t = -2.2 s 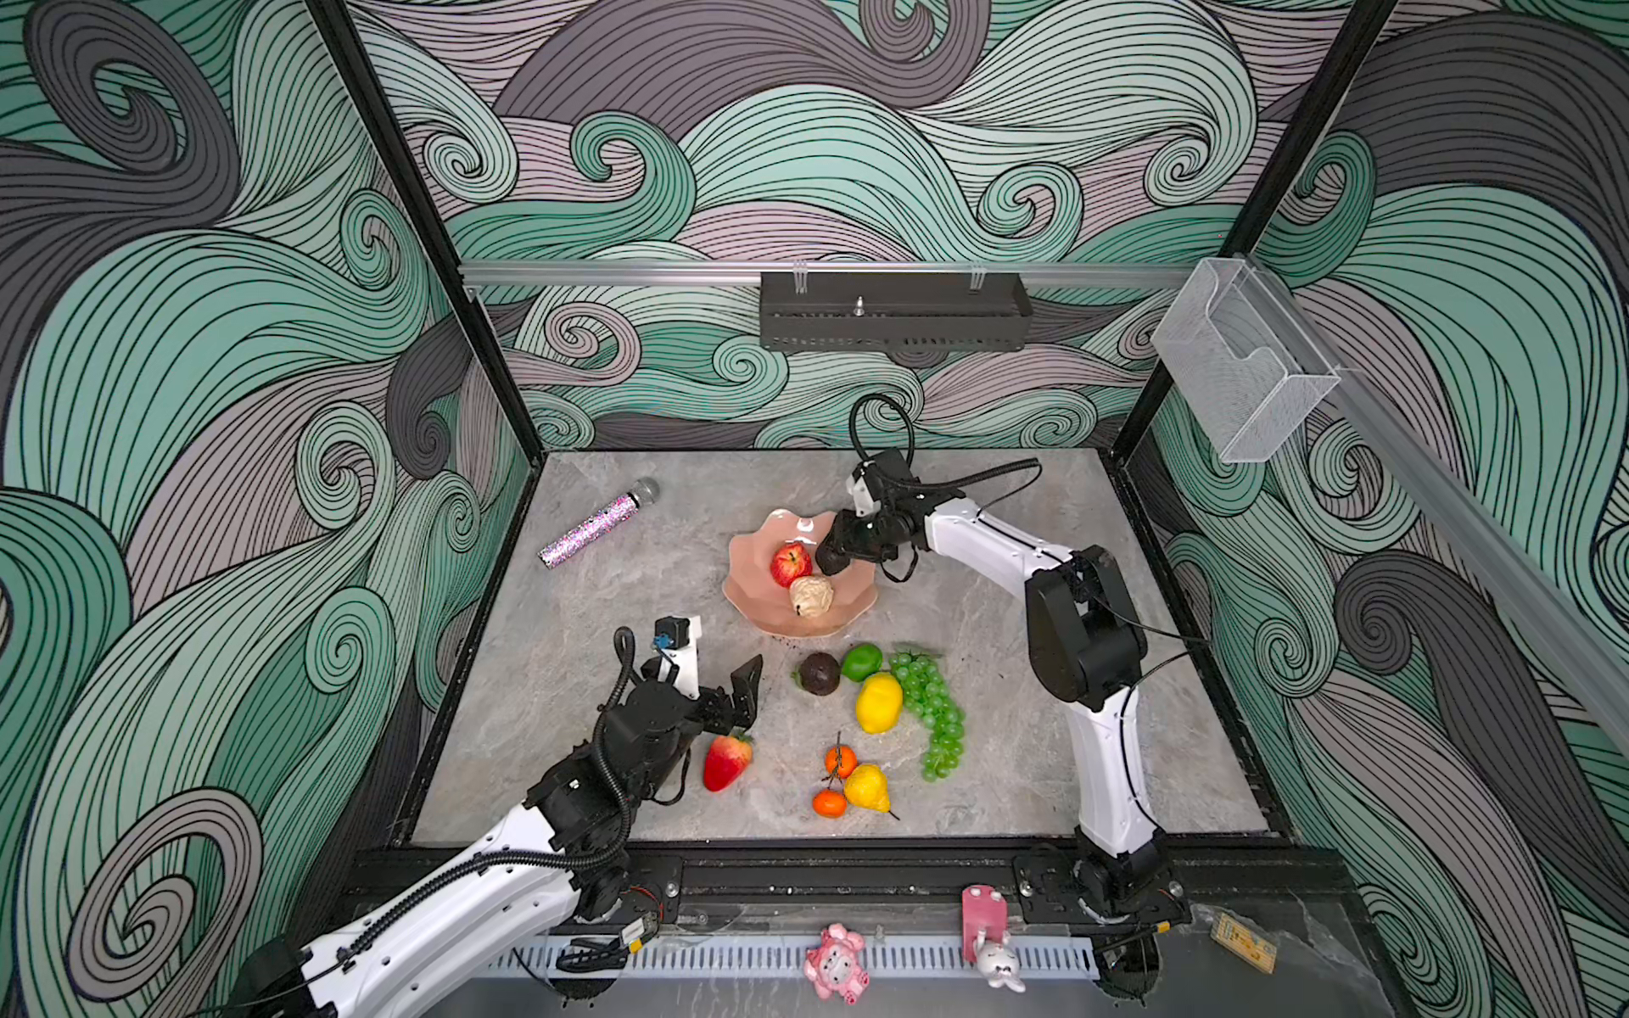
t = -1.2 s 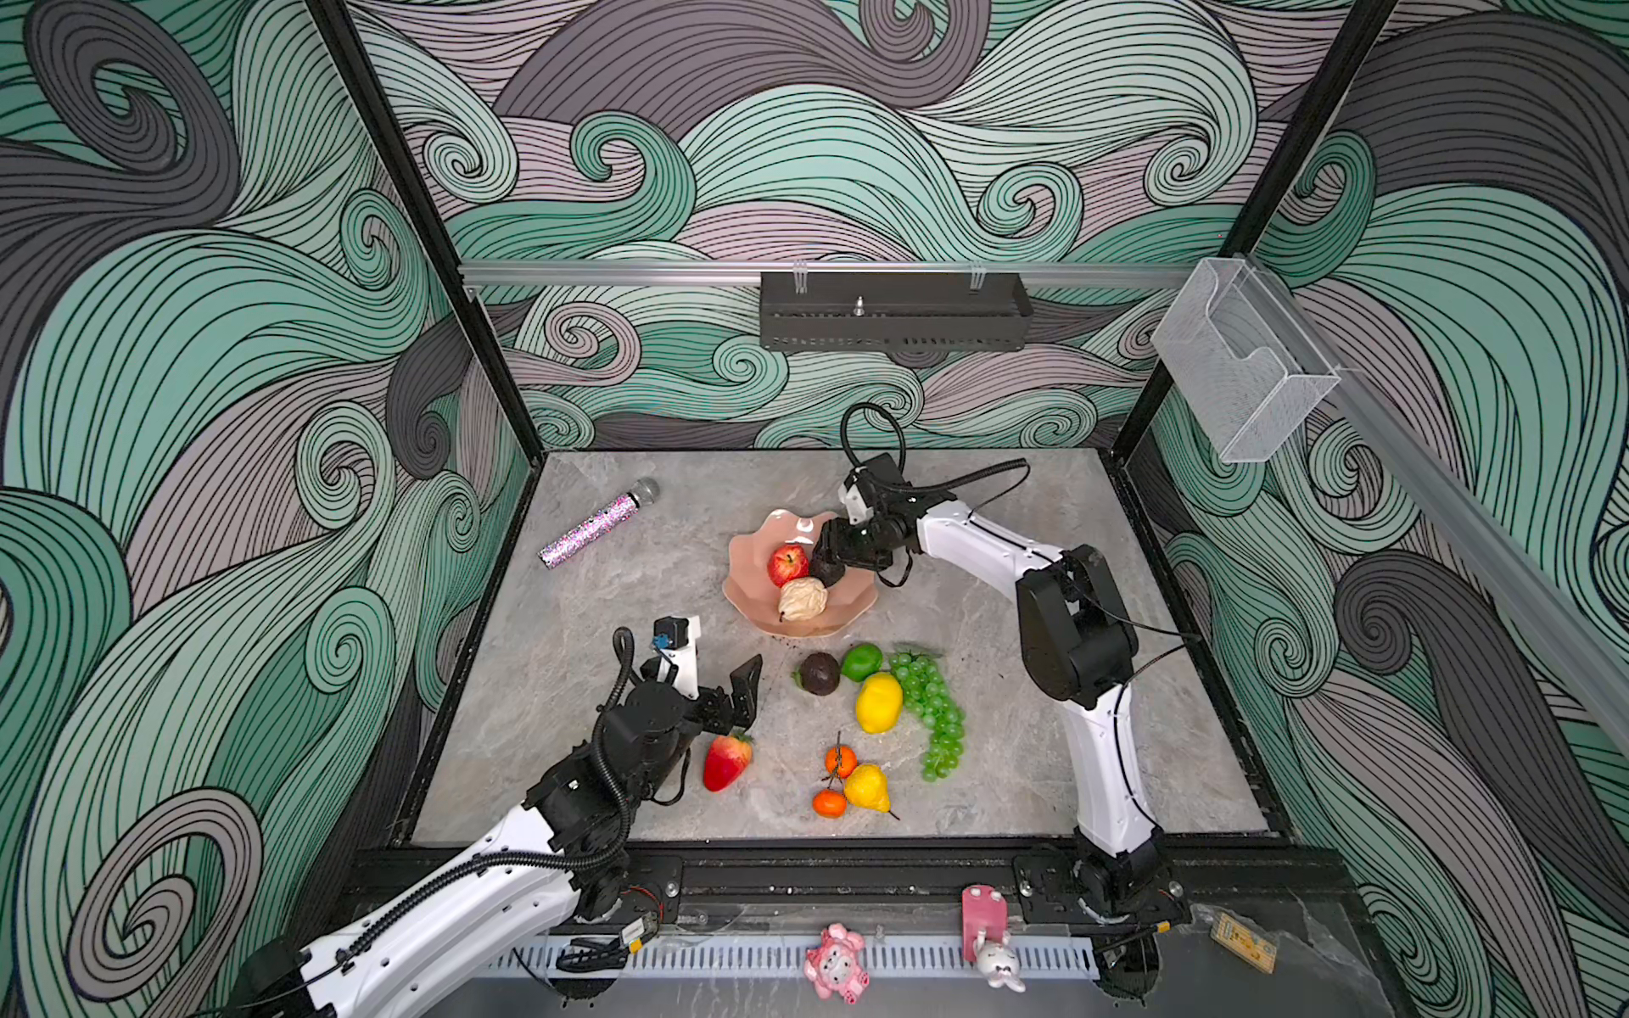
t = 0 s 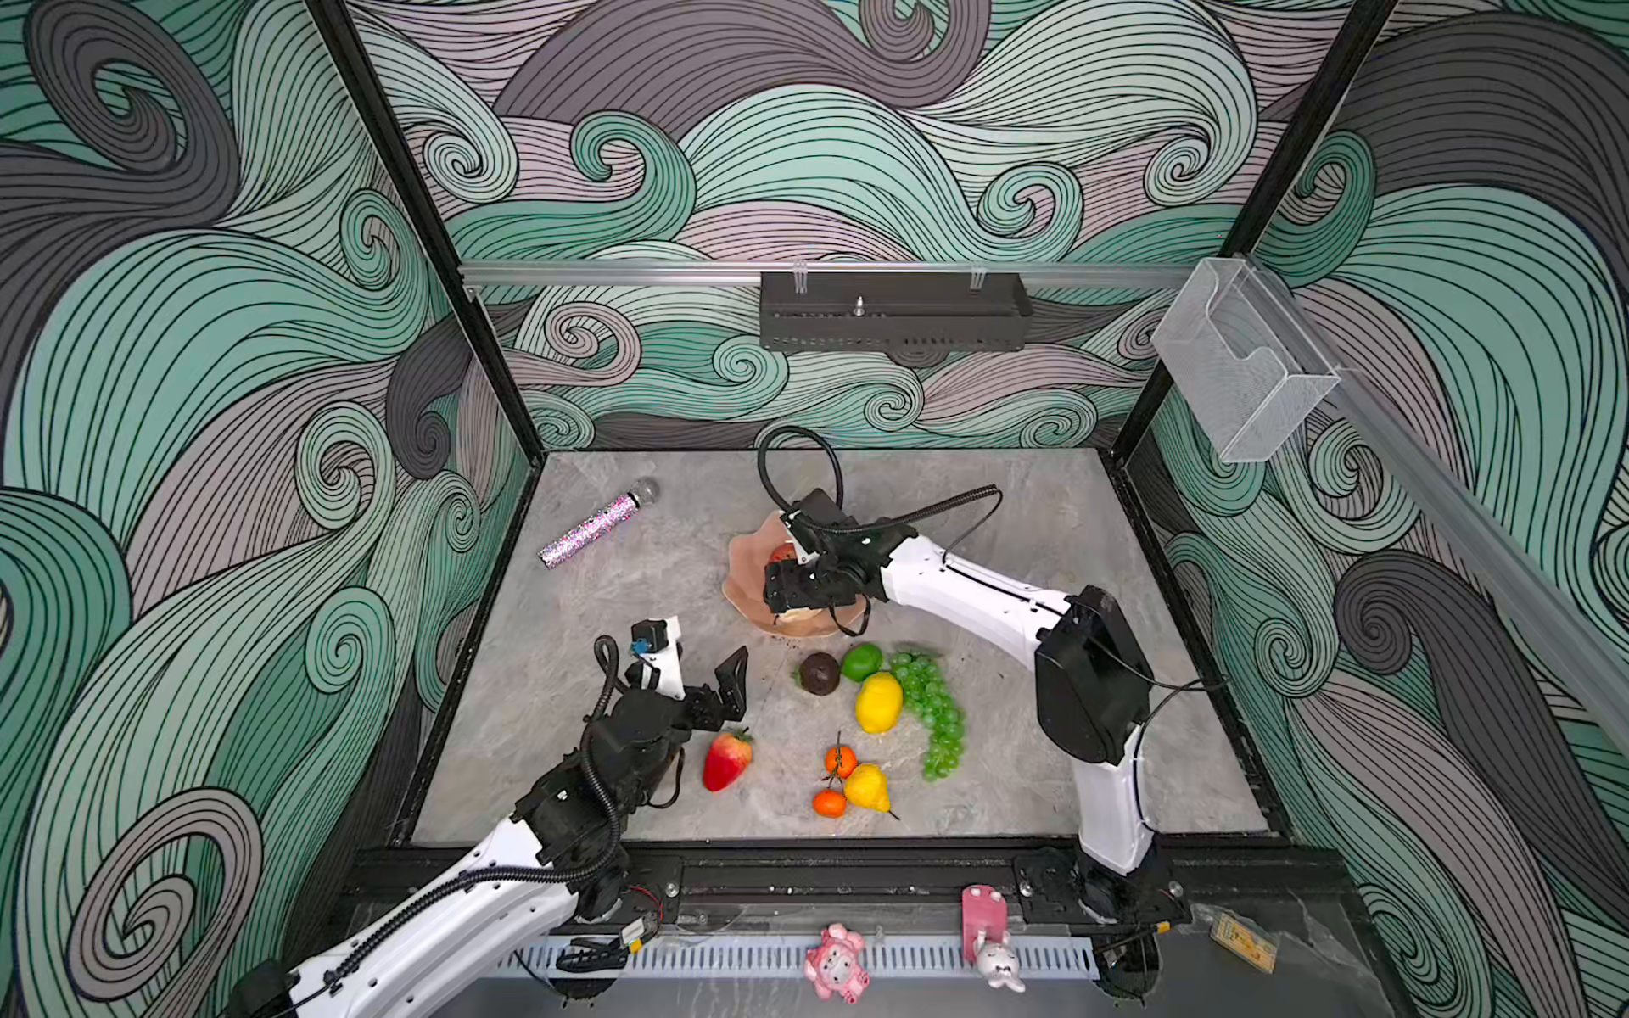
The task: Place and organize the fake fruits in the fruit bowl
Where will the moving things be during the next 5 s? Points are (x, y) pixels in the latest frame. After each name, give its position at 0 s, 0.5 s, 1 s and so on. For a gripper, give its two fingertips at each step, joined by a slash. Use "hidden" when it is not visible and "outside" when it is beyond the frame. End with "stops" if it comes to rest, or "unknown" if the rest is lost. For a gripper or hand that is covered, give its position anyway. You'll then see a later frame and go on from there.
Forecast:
robot's right gripper: (767, 596)/(814, 591) (763, 600)/(814, 594) (772, 594)/(822, 589) (773, 601)/(824, 592) (769, 601)/(818, 591) (771, 598)/(818, 589) (775, 601)/(814, 594) (780, 602)/(823, 595) (793, 597)/(841, 589) (862, 661)/(909, 658) (853, 695)/(899, 695)

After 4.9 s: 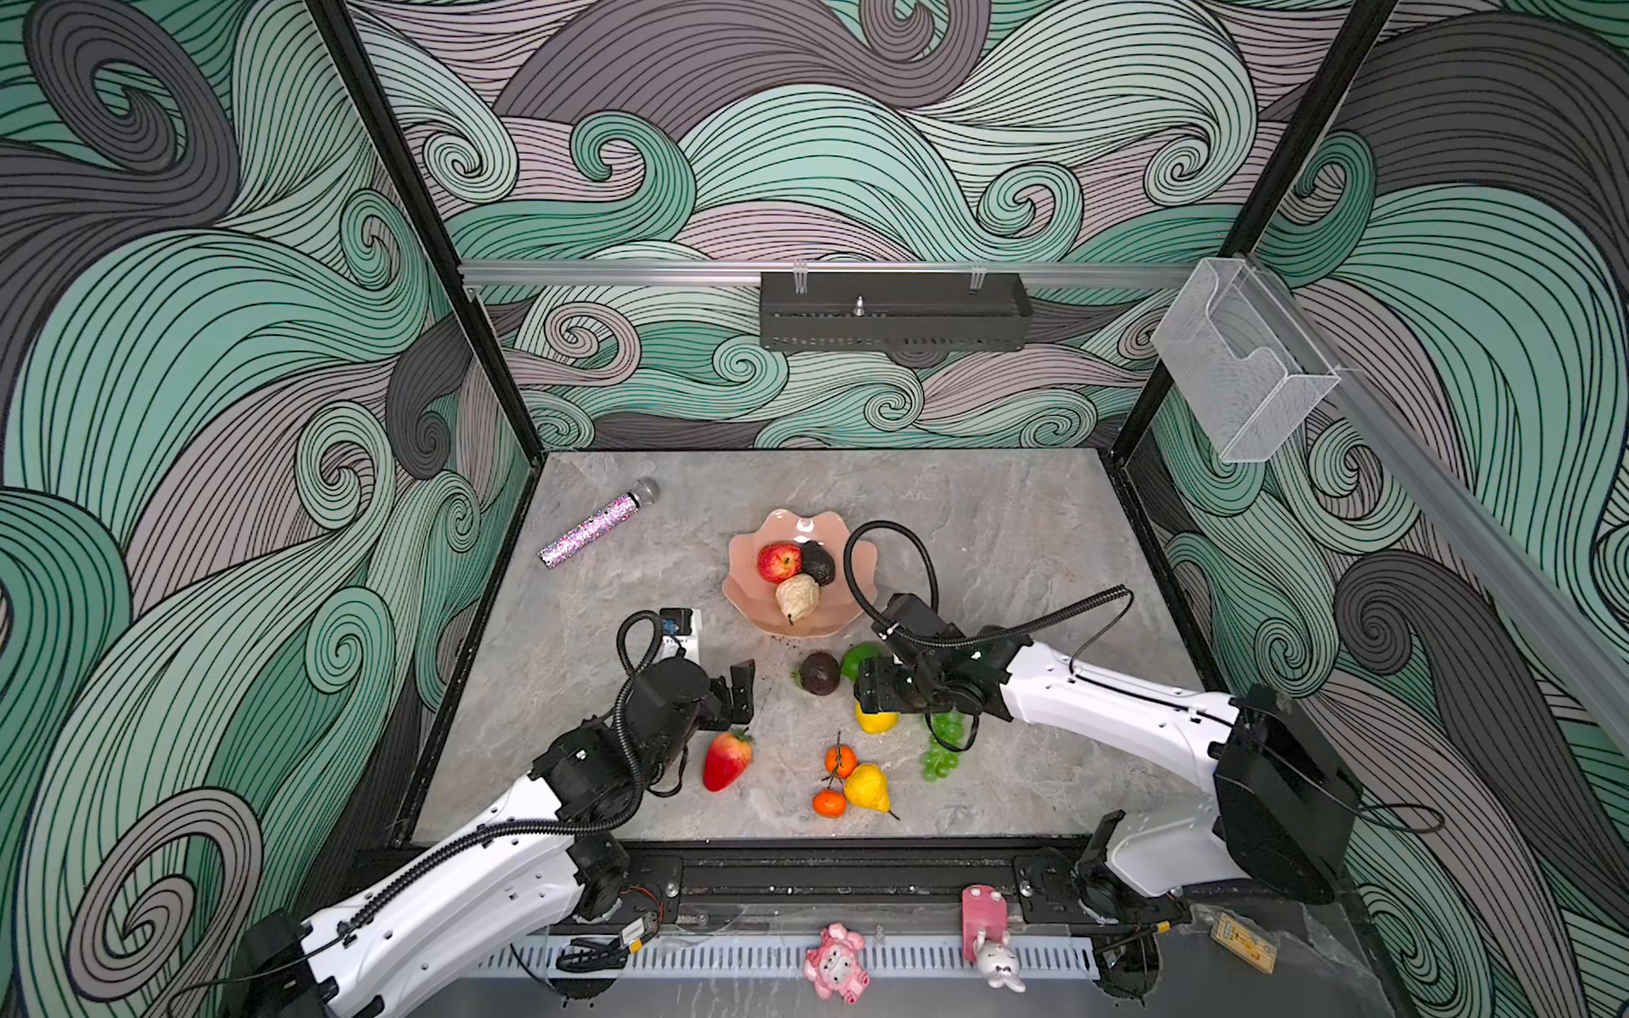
yellow lemon: (876, 702) (871, 702) (869, 699) (845, 684) (819, 671) (804, 666) (797, 657) (775, 624) (758, 611) stops
robot's left gripper: (687, 663)/(752, 664) (686, 664)/(751, 665) (691, 668)/(755, 670) (730, 642)/(790, 643) (765, 650)/(818, 649) (778, 656)/(817, 652) (781, 654)/(810, 650) (747, 609)/(778, 600) (735, 601)/(764, 588) (736, 596)/(764, 581) (732, 599)/(775, 578)
robot's right gripper: (856, 692)/(903, 692) (852, 704)/(897, 702) (851, 702)/(889, 699) (839, 688)/(873, 679) (793, 685)/(820, 665) (784, 680)/(810, 659) (784, 679)/(816, 654) (818, 664)/(862, 636) (847, 671)/(892, 645) (858, 677)/(903, 653) (861, 676)/(906, 653)

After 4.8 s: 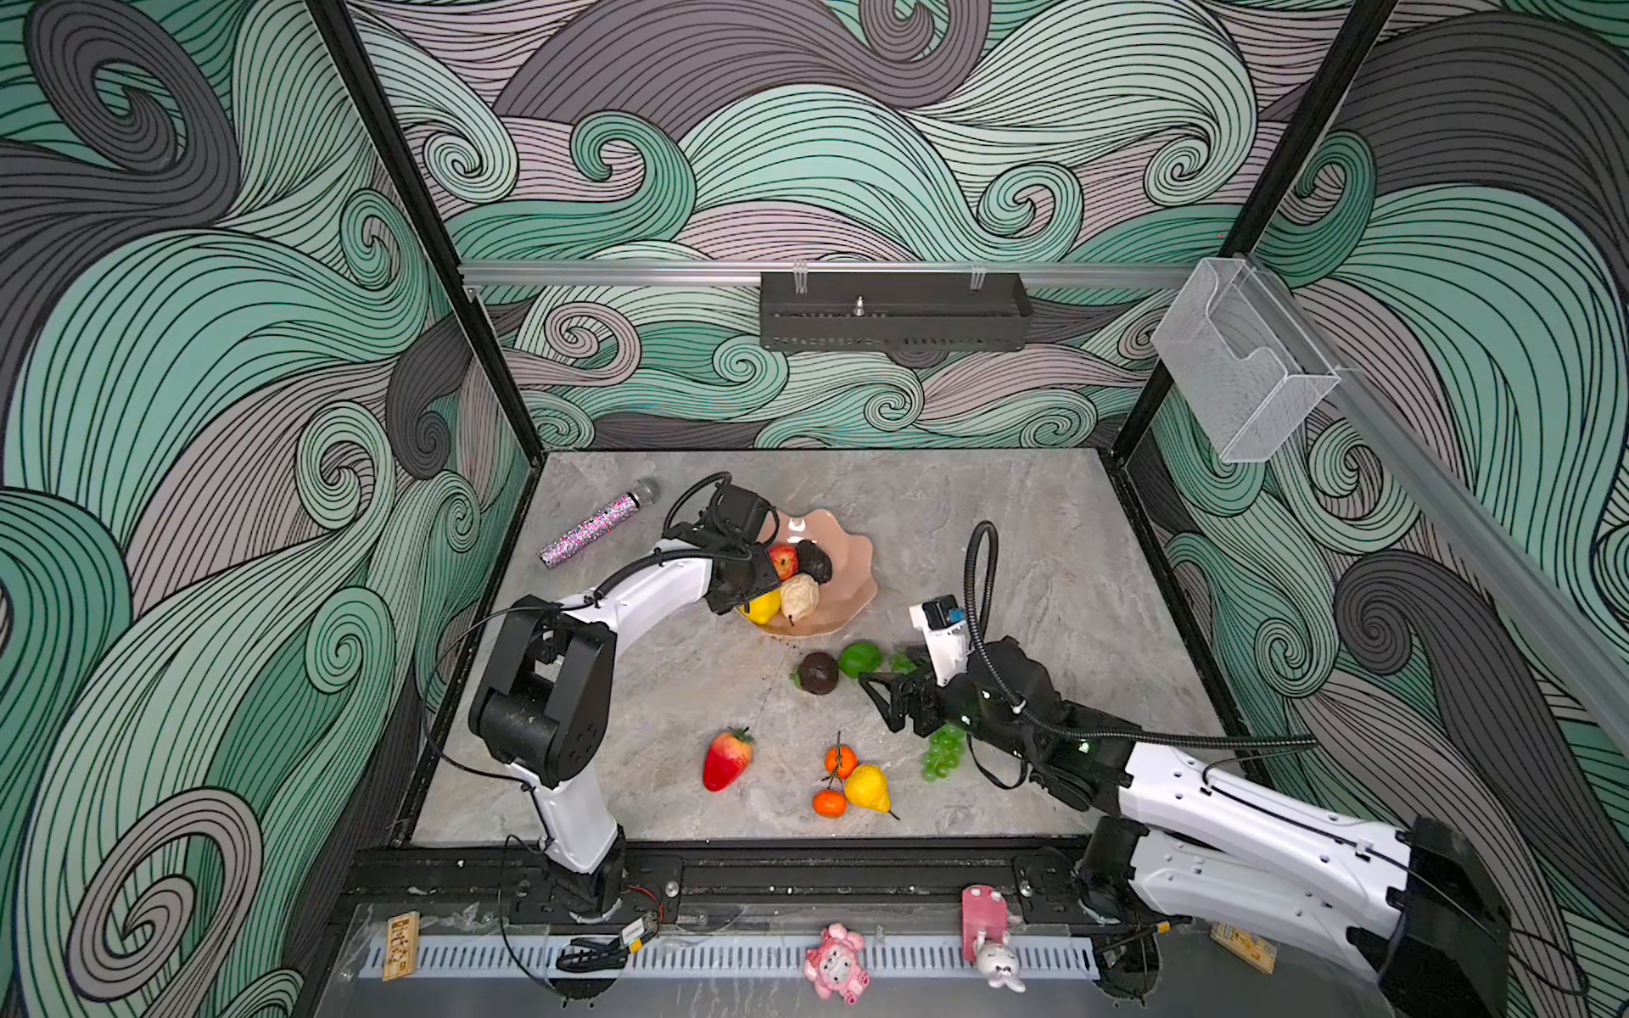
robot's left gripper: (735, 596)/(768, 579) (735, 599)/(774, 579) (740, 596)/(780, 575) (726, 582)/(770, 563) (656, 632)/(706, 616) (644, 667)/(693, 653) stops
robot's right gripper: (861, 677)/(905, 653) (861, 677)/(906, 654) (862, 679)/(907, 656) (854, 666)/(901, 647) (825, 643)/(861, 627) (808, 635)/(828, 623) (810, 631)/(823, 622) (812, 631)/(822, 625) (817, 626)/(824, 622) (821, 624)/(822, 623) (824, 615)/(825, 614)

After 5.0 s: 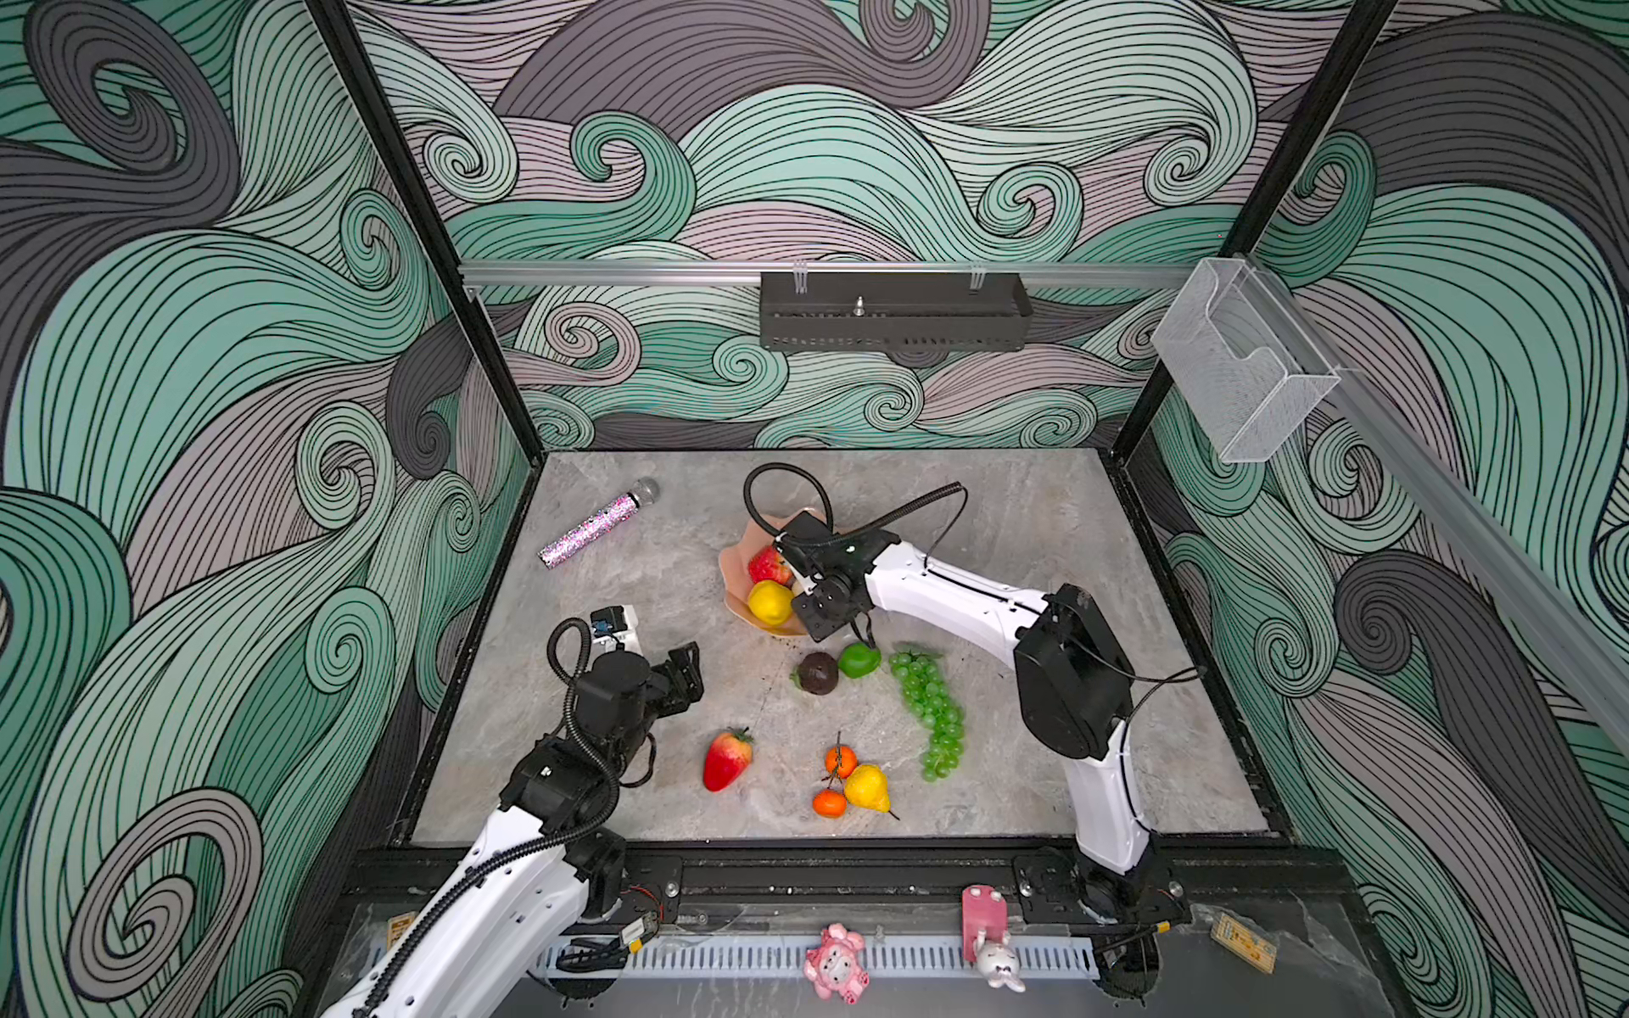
robot's right gripper: (824, 615)/(825, 614) (823, 600)/(824, 599) (813, 583)/(815, 582) (814, 584)/(815, 583) (808, 585)/(822, 577) (840, 594)/(868, 579) (828, 660)/(865, 642) (805, 676)/(837, 659) (796, 687)/(820, 672) stops

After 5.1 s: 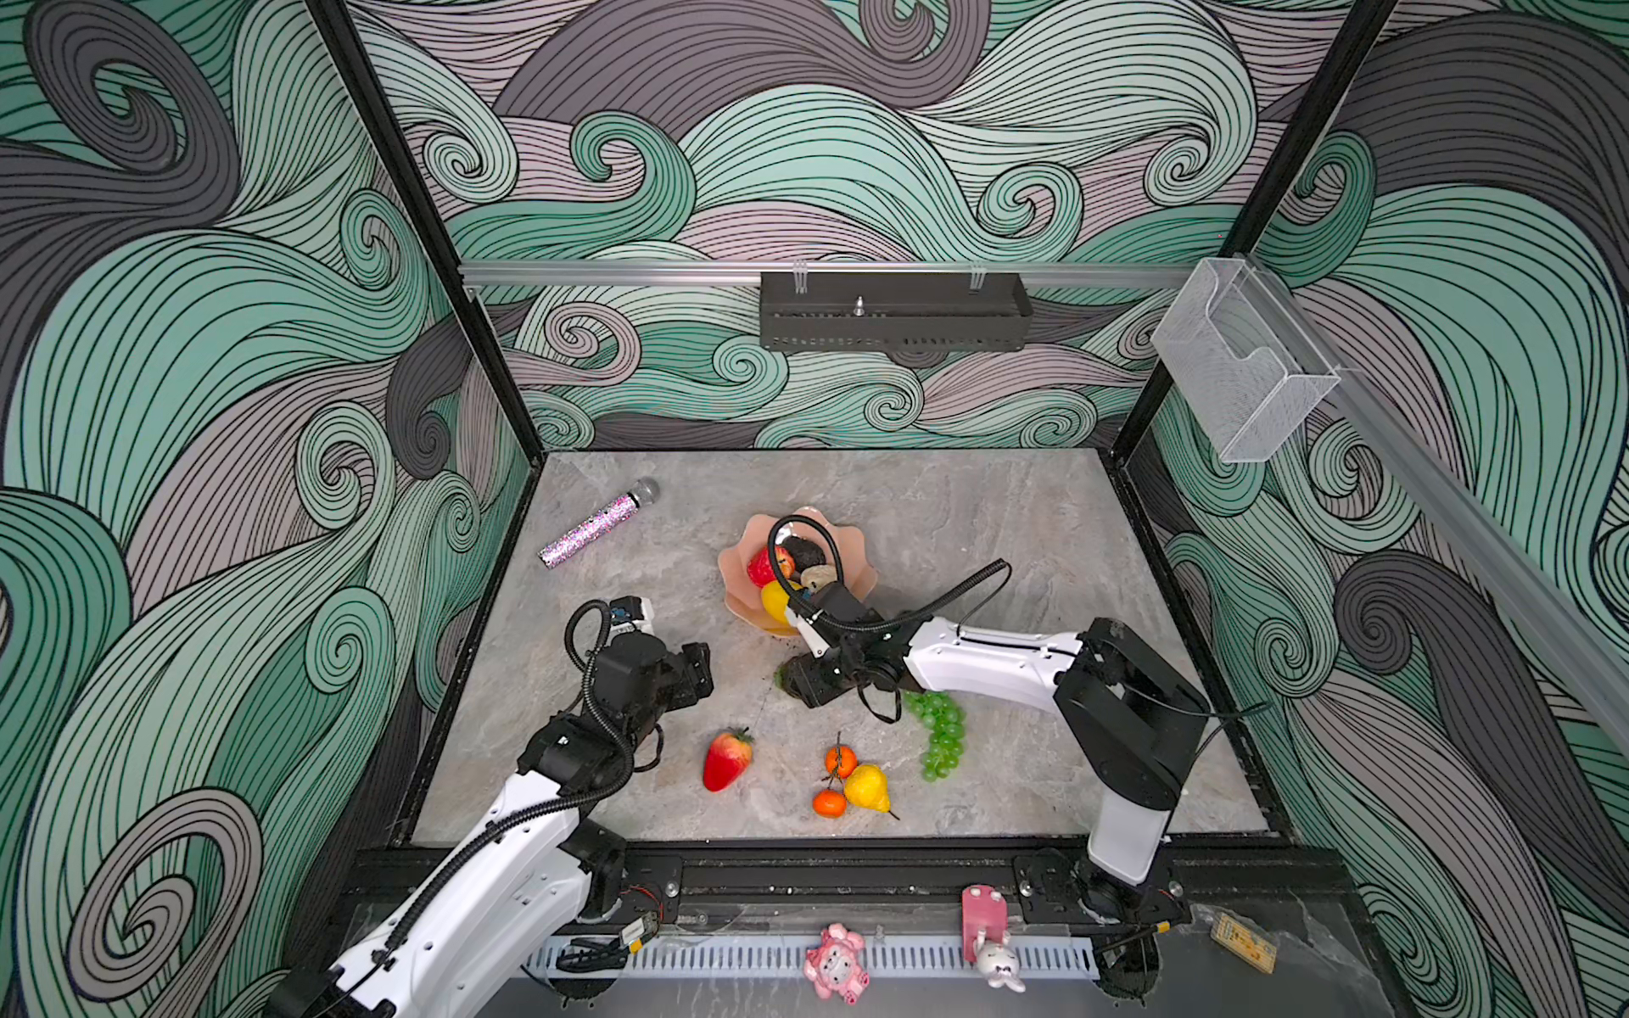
dark purple mangosteen: (799, 677) (802, 677) (796, 665) (780, 655) (776, 657) (775, 658) (774, 659) (769, 635) (752, 592) stops
robot's left gripper: (656, 662)/(706, 648) (664, 661)/(712, 645) (724, 656)/(750, 636) (743, 651)/(756, 638) (746, 648)/(753, 641) (744, 648)/(753, 639) (745, 647)/(751, 642) (745, 636)/(748, 633) (730, 564)/(735, 563) stops
robot's right gripper: (791, 687)/(817, 672) (796, 691)/(820, 678) (791, 671)/(813, 664) (776, 662)/(794, 656) (773, 664)/(792, 658) (772, 668)/(790, 662) (771, 667)/(788, 660) (771, 666)/(796, 657) (833, 641)/(868, 629) (862, 669)/(901, 657) (866, 666)/(905, 653)

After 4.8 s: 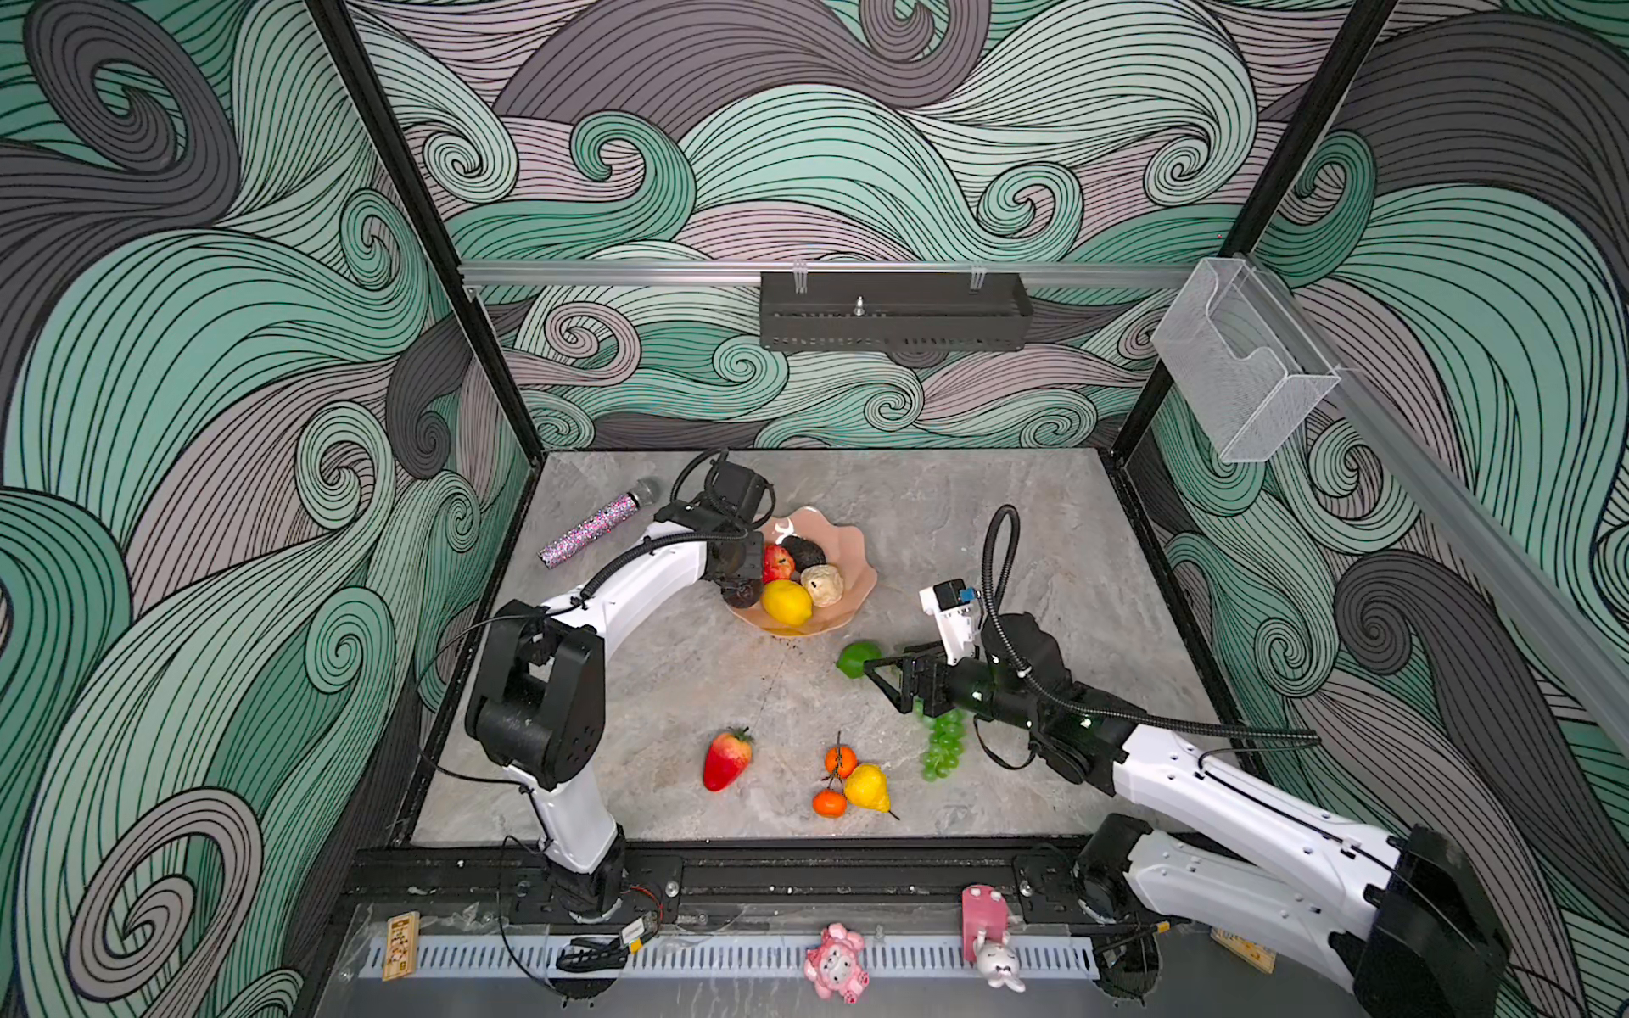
dark purple mangosteen: (738, 585) (743, 585) (739, 576) (741, 545) (738, 551) hidden (751, 593) stops
robot's left gripper: (731, 563)/(736, 563) (735, 562)/(739, 562) (735, 553)/(740, 554) (735, 505)/(740, 505) (733, 507)/(737, 508) (737, 551)/(741, 552) (748, 561)/(752, 563) (749, 564)/(756, 568) (742, 562)/(763, 573) (714, 551)/(759, 561) (660, 646)/(714, 643)
robot's right gripper: (865, 667)/(904, 654) (866, 666)/(905, 653) (867, 666)/(906, 654) (868, 668)/(907, 655) (869, 671)/(908, 659) (869, 672)/(909, 661) (870, 671)/(909, 660) (872, 672)/(911, 661) (873, 674)/(912, 663) (880, 687)/(920, 675) (870, 715)/(917, 691)

